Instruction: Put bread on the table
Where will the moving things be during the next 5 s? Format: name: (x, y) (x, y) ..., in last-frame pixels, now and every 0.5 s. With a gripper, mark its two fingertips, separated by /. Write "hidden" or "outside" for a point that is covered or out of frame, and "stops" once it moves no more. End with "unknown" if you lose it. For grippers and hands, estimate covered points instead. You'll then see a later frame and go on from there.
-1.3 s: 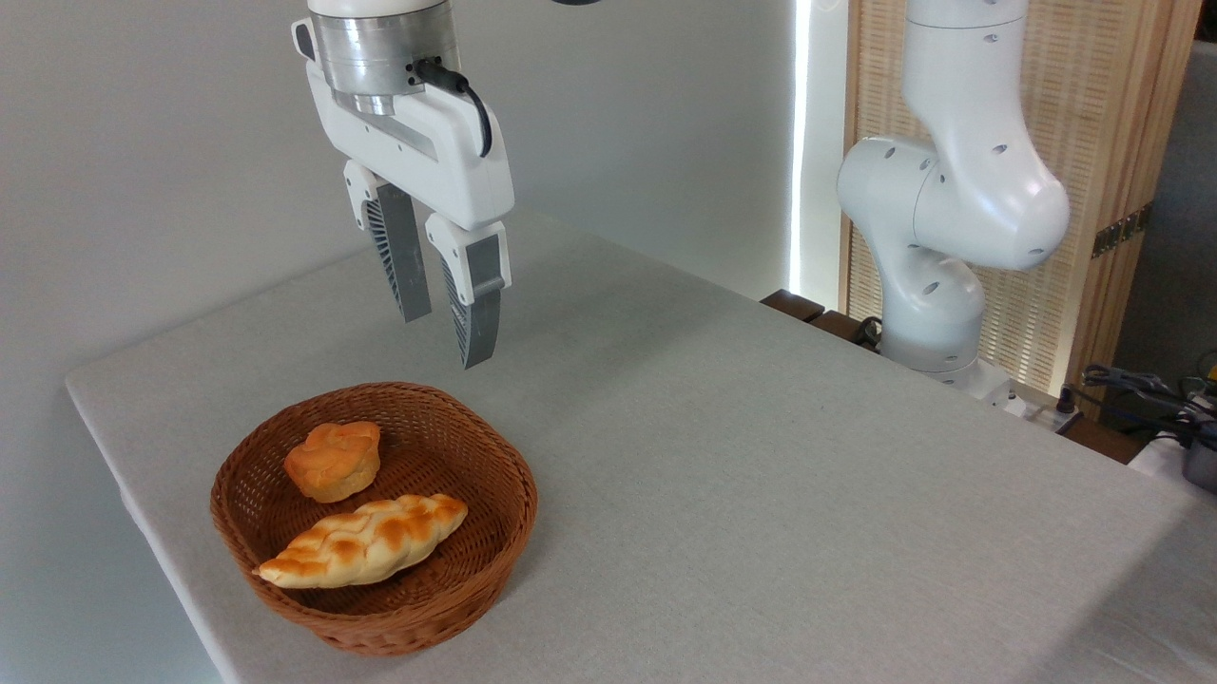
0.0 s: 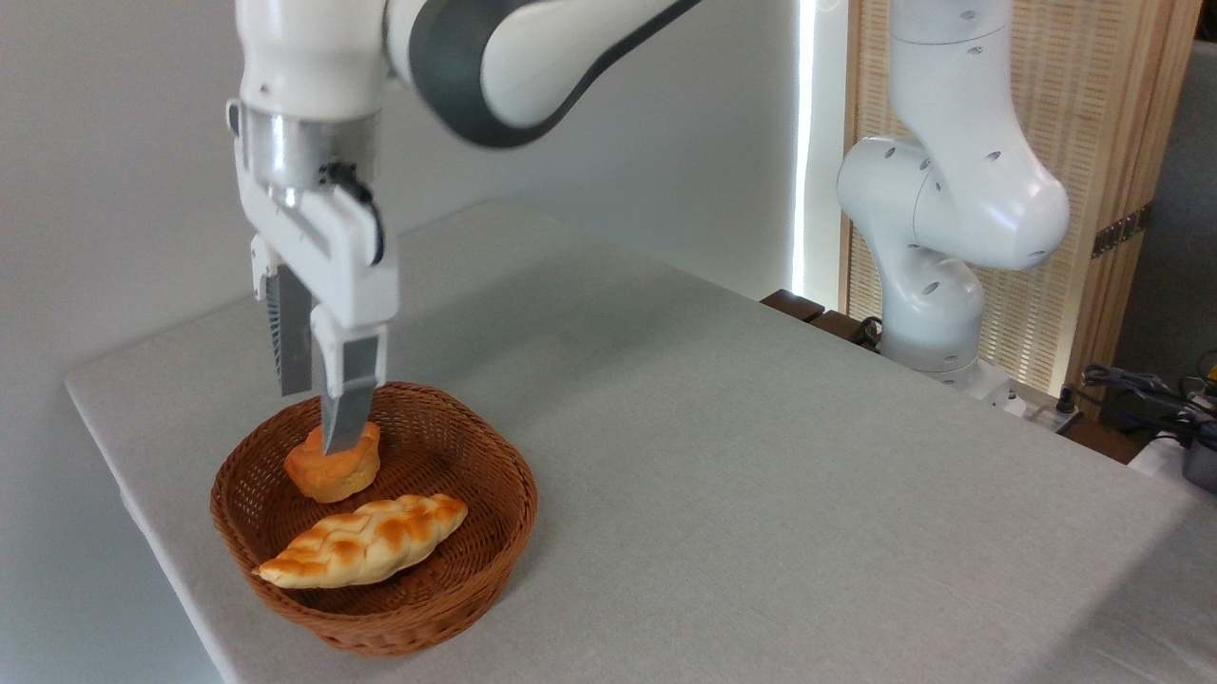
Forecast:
small round bread bun: (333, 462) (331, 462) (330, 462) (329, 463) (328, 463) (403, 413) (511, 368) (559, 380) (562, 403) stops
robot gripper: (295, 391)/(340, 450) (309, 410)/(346, 463) (324, 428)/(352, 475) (335, 443)/(354, 480) (336, 449)/(345, 468) (407, 401)/(414, 412) (513, 356)/(520, 367) (559, 366)/(565, 378) (515, 338)/(531, 373) (427, 312)/(474, 363) (426, 319)/(482, 367)

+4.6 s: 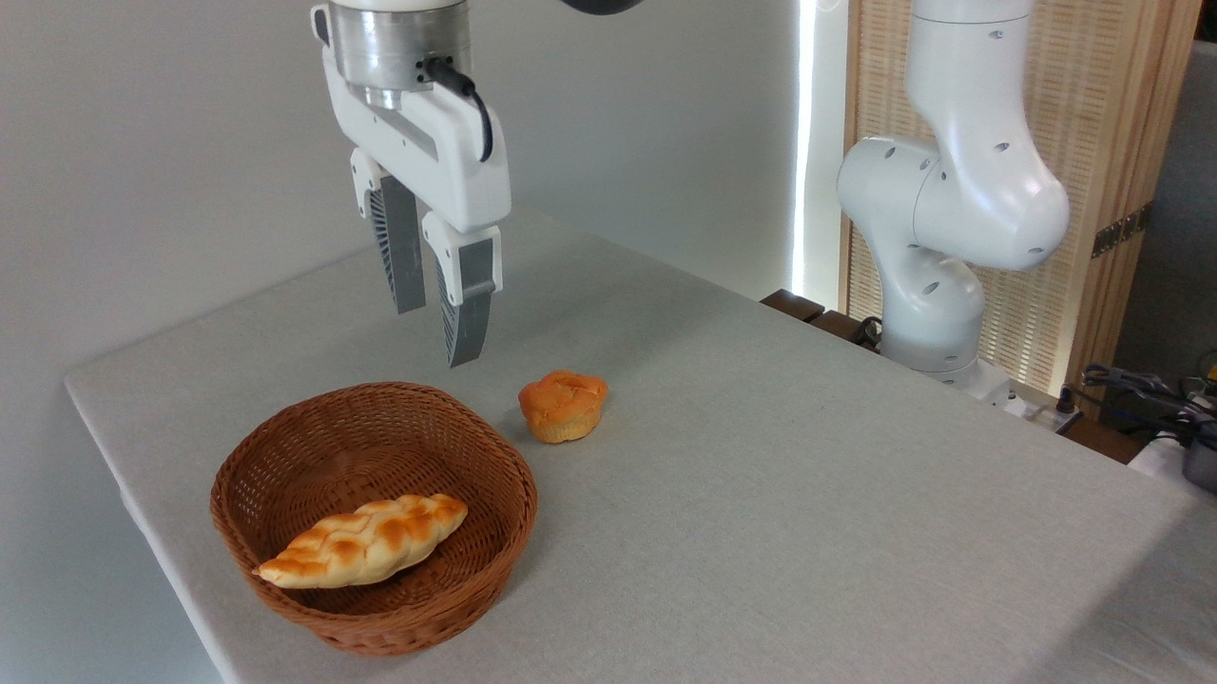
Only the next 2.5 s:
robot gripper: (411, 310)/(464, 363) (430, 321)/(487, 369) (441, 321)/(498, 367) stops

